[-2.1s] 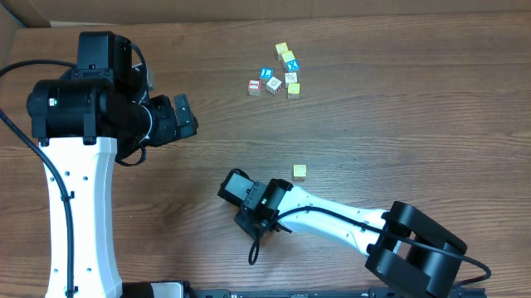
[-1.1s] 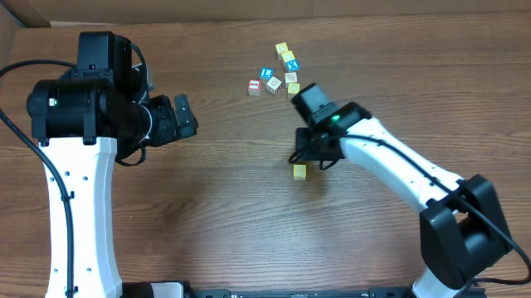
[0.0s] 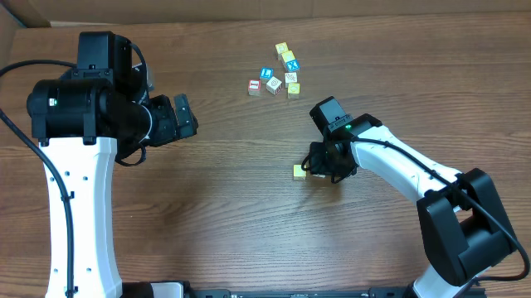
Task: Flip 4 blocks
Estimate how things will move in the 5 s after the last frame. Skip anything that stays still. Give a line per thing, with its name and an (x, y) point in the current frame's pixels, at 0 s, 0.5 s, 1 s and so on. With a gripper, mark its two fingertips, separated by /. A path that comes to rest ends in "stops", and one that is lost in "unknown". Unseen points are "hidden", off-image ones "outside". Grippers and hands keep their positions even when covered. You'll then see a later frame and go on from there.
white picture block: (319, 171) (320, 170) (320, 170) (319, 172) (316, 176) (316, 176) (312, 178) (308, 175) stops
robot's right gripper: (313, 168)/(329, 169) (314, 158)/(334, 161) (327, 151)/(332, 152) (323, 162)/(328, 163) (318, 164)/(324, 165) (329, 180)/(335, 181) (320, 185)/(326, 186) (316, 180)/(322, 181) (317, 173)/(326, 174) (317, 166)/(325, 167) (314, 167)/(321, 168)

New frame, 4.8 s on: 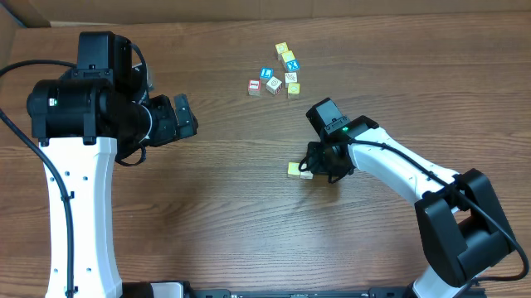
robot's left gripper: (146, 142)/(193, 125) (146, 142)/(193, 125) (146, 142)/(193, 125) (146, 142)/(193, 125) (147, 94)/(191, 76) (203, 90)/(241, 81) (244, 72)/(261, 71) (247, 80)/(267, 79) (247, 85)/(265, 85) (246, 86)/(261, 87) (248, 84)/(260, 85)
robot's right gripper: (315, 167)/(322, 168) (315, 164)/(323, 165) (324, 112)/(361, 117) (383, 100)/(421, 112) stops

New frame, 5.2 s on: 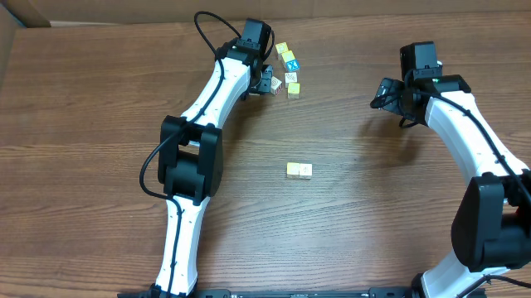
red letter block: (254, 88) (254, 88) (246, 113) (247, 142) (261, 177) (269, 198) (269, 198) (269, 198) hidden hidden (275, 189)
robot's left gripper: (249, 83)/(259, 84) (250, 85)/(258, 86) (246, 92)/(252, 92) (244, 141)/(249, 141) (248, 158)/(271, 159) (249, 156)/(250, 156) (268, 193)/(269, 193) (256, 208)/(257, 208) (261, 214)/(261, 214) (263, 198)/(264, 198) (259, 207)/(259, 207)

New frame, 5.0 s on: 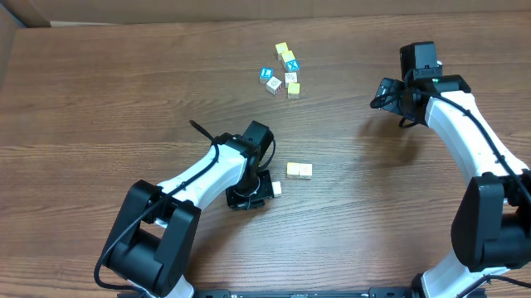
red letter block: (275, 189) hidden hidden hidden hidden hidden hidden hidden (282, 173) (283, 172) hidden
robot's left gripper: (259, 207)/(259, 207) (271, 210)/(272, 209) (274, 196)/(274, 196) (275, 189)/(275, 189) (277, 188)/(277, 187) (274, 173)/(274, 173) (266, 179)/(266, 179) (270, 178)/(270, 178) (272, 172)/(272, 172) (272, 167)/(272, 167) (285, 185)/(285, 185)

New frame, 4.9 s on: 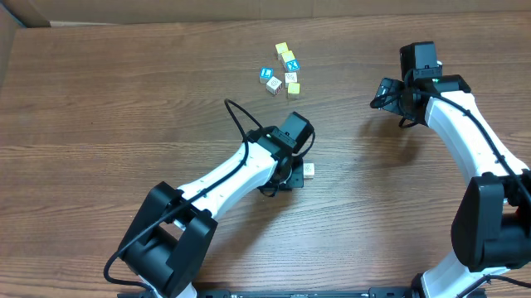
robot's left gripper: (285, 184)/(285, 184) (283, 182)/(283, 182) (281, 180)/(281, 180) (281, 179)/(281, 179) (282, 170)/(282, 170) (247, 139)/(250, 138) (243, 131)/(243, 131) (242, 61)/(242, 61) (251, 57)/(254, 57) (242, 58)/(269, 55) (248, 57)/(265, 56)

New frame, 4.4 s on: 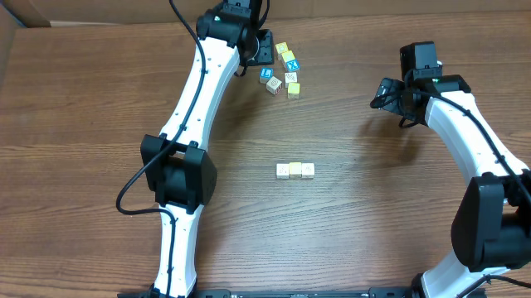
blue letter block: (266, 75) (266, 75) (266, 75) (266, 75) hidden hidden hidden hidden (250, 74) (235, 106) (241, 129)
robot's left gripper: (245, 57)/(267, 54) (243, 57)/(271, 56) (247, 62)/(265, 61) (251, 71)/(270, 71) (257, 75)/(268, 74) (257, 74)/(269, 74) (257, 73)/(269, 72) (259, 76)/(266, 76) (246, 72)/(251, 72) (233, 103)/(238, 103) (250, 123)/(254, 123)

